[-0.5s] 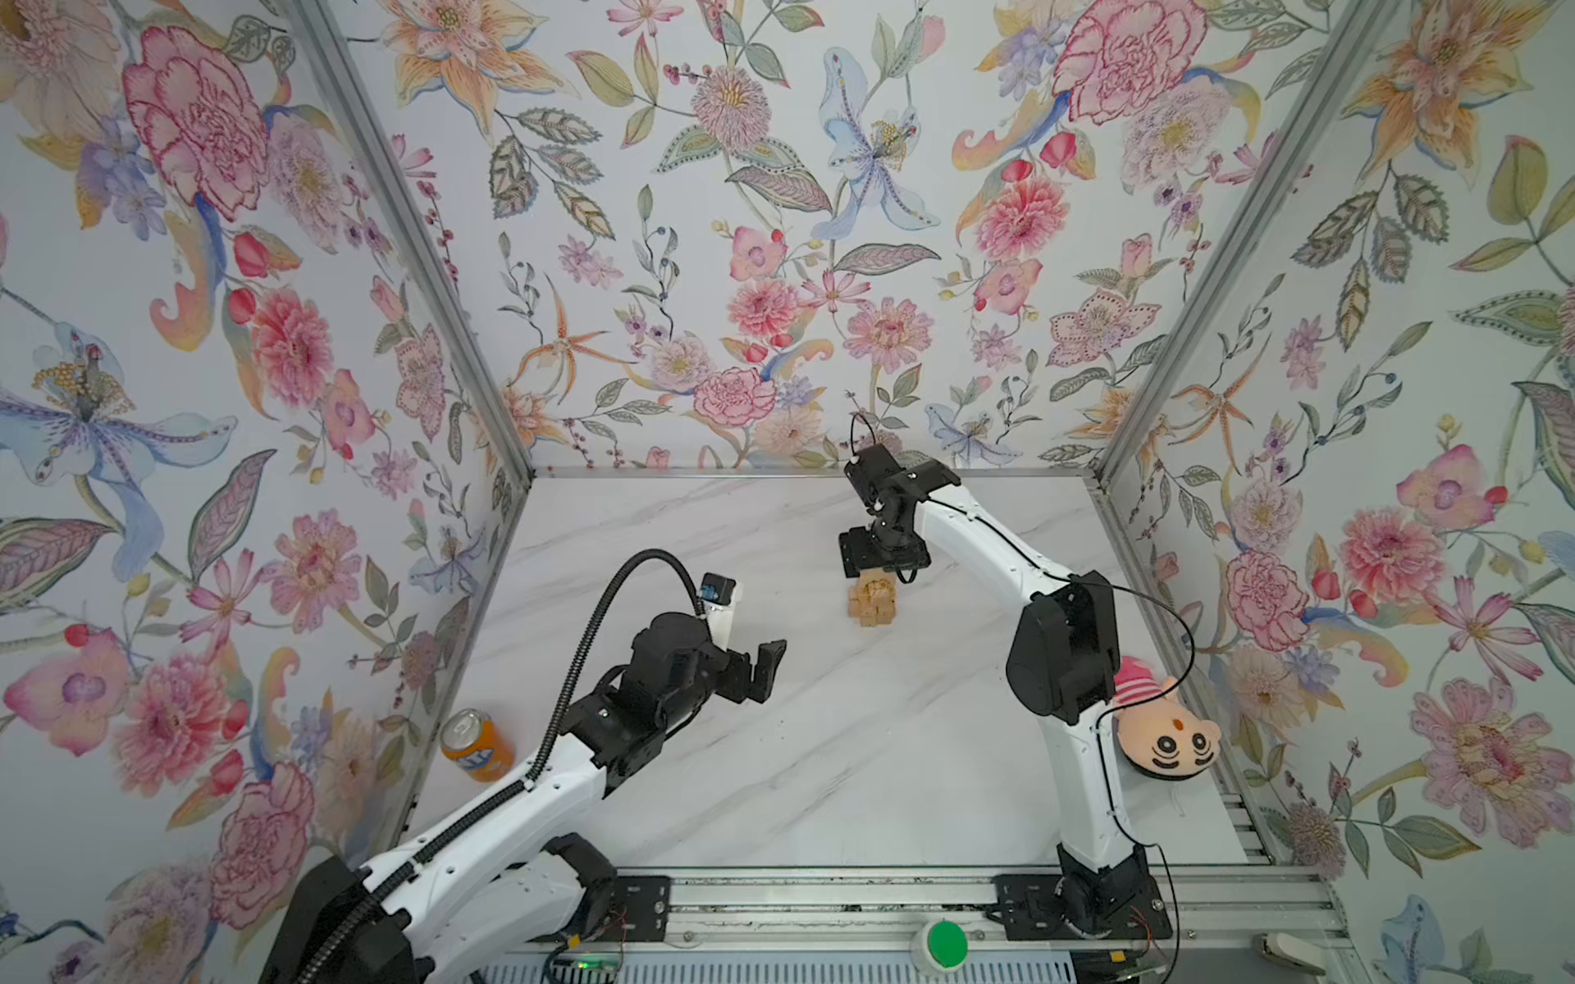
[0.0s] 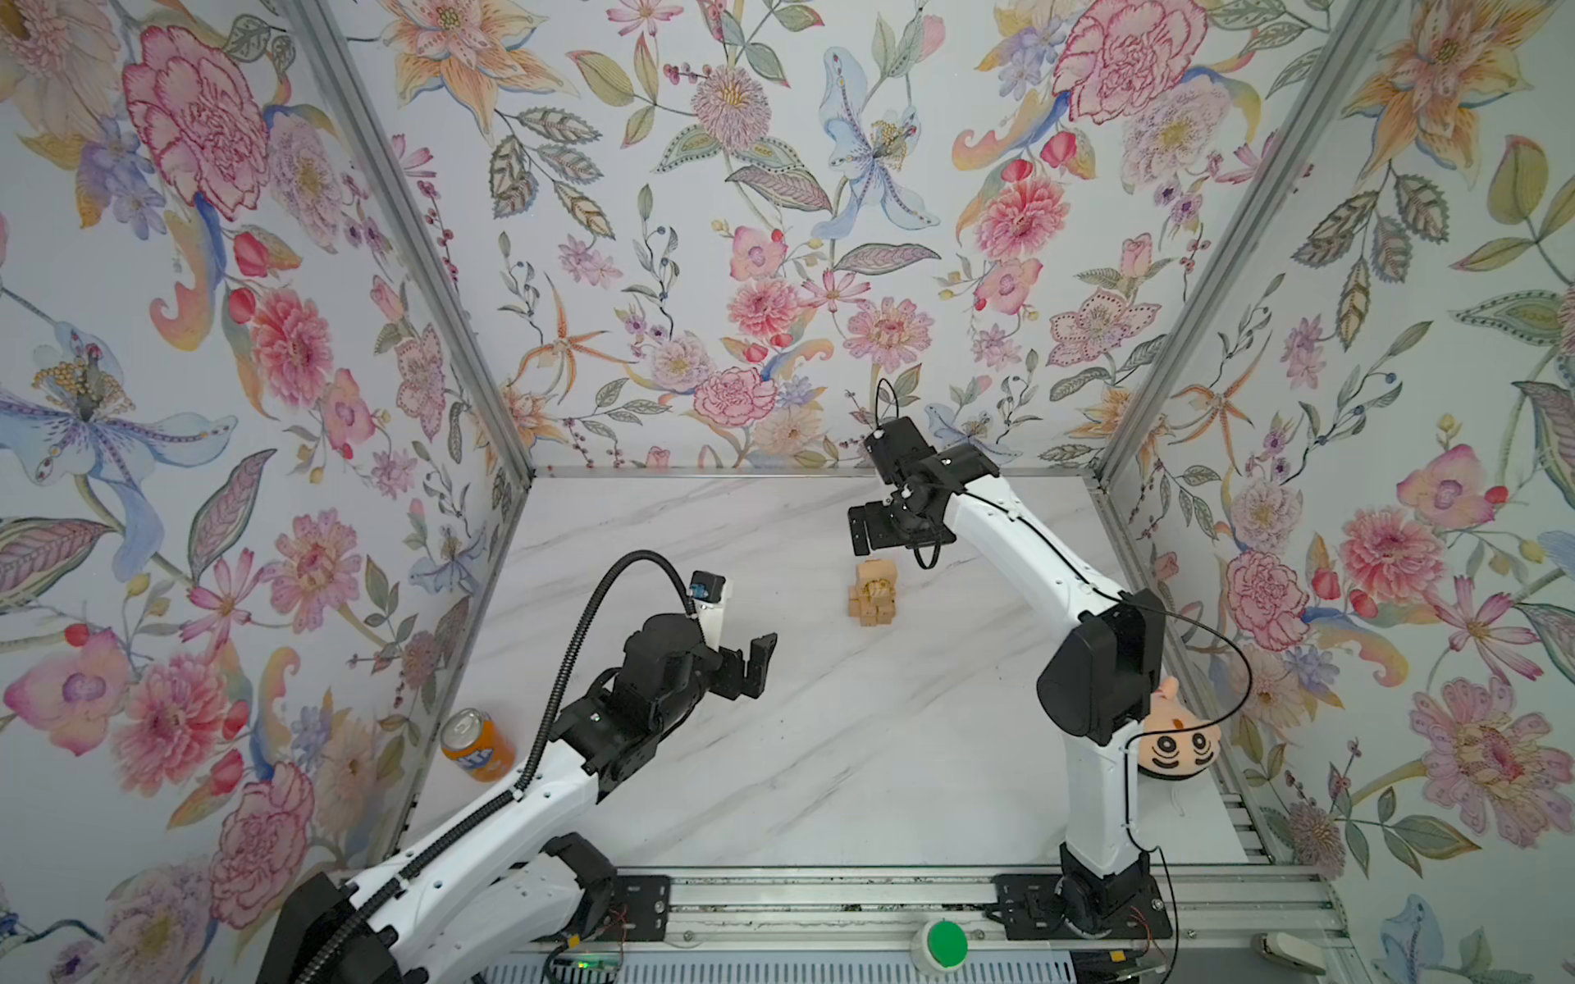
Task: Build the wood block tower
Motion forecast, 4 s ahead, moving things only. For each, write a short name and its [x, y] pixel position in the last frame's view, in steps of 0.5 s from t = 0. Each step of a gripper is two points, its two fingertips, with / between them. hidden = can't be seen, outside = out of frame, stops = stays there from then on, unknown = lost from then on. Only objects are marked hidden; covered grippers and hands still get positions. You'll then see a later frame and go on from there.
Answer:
left gripper: [721, 615]/[775, 635] [661, 611]/[723, 616] [601, 607]/[671, 597] [562, 605]/[635, 590] [543, 620]/[615, 604] [538, 620]/[609, 604] [545, 606]/[616, 593] [553, 599]/[623, 590] [561, 594]/[631, 590]
right gripper: [859, 553]/[916, 546] [920, 588]/[977, 582] [981, 623]/[1039, 618] [1014, 626]/[1074, 626] [1014, 607]/[1078, 613] stops

